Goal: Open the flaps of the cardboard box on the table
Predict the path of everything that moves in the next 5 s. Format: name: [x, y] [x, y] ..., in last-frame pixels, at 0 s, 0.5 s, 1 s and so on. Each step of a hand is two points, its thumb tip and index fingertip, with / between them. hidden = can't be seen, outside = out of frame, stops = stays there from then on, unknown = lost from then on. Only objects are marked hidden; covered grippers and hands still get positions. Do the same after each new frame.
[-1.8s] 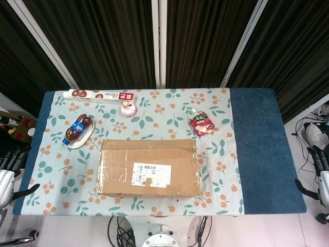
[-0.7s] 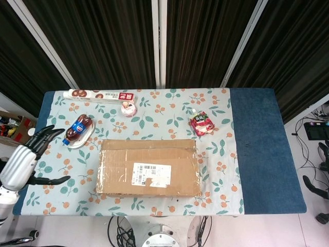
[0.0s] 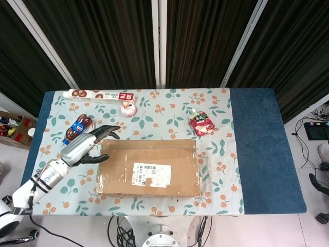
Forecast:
left robot hand: [108, 156]/[119, 138] [116, 154]/[120, 143] [121, 162]/[122, 149] [110, 176]/[121, 165] [99, 182]/[108, 151] [80, 183]/[82, 140] [46, 181]/[30, 145] [38, 185]/[19, 151] [38, 186]/[18, 152] [36, 186]/[16, 153] [34, 187]/[14, 153]
right robot hand: [310, 174]/[328, 140] [312, 174]/[328, 142] [313, 175]/[328, 142] [312, 173]/[328, 140] [299, 170]/[312, 136] [275, 166]/[281, 131] [222, 175]/[209, 138] [193, 186]/[171, 150] [181, 189]/[158, 156] [176, 186]/[154, 154] [175, 177]/[155, 144]

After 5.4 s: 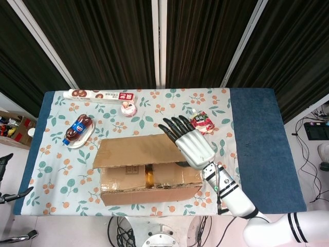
brown cardboard box: [149, 169] [149, 165] [149, 155] [150, 167] [150, 167] [150, 167] [149, 167] [148, 167] [146, 167] [138, 167] [130, 167]
left robot hand: [33, 187]/[13, 154] [28, 186]/[7, 153] [25, 185]/[2, 153] [26, 184]/[4, 151] [24, 184]/[1, 152] [20, 185]/[0, 154] [16, 187]/[0, 156] [15, 187]/[0, 156] [12, 187]/[0, 157] [9, 188]/[0, 158] [7, 189]/[0, 160]
right robot hand: [175, 162]/[158, 125] [175, 128]/[160, 92] [173, 115]/[160, 77] [165, 139]/[147, 104] [150, 157]/[130, 130] [144, 162]/[122, 137] [137, 161]/[112, 132] [119, 154]/[92, 122] [98, 154]/[71, 123] [86, 157]/[58, 126] [72, 161]/[42, 128]

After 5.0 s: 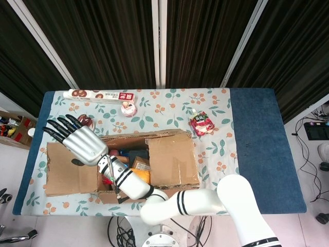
brown cardboard box: [130, 167] [145, 167] [147, 167] [147, 167] [147, 167] [147, 166] [148, 166] [149, 166] [153, 164] [156, 164] [151, 166]
left robot hand: [7, 189]/[0, 160] [11, 189]/[0, 159] [21, 186]/[2, 154] [24, 184]/[2, 151] [24, 184]/[2, 152] [26, 184]/[4, 151] [29, 183]/[8, 150] [34, 180]/[15, 146] [40, 179]/[23, 144] [46, 178]/[31, 142] [46, 177]/[31, 141]
right robot hand: [72, 161]/[42, 128] [96, 138]/[71, 114] [130, 150]/[114, 136] [146, 165]/[136, 155] [147, 170]/[138, 160] [149, 166]/[141, 157] [155, 157]/[148, 151] [172, 148]/[163, 144] [202, 146]/[190, 142] [240, 144]/[221, 136] [275, 150]/[261, 132]

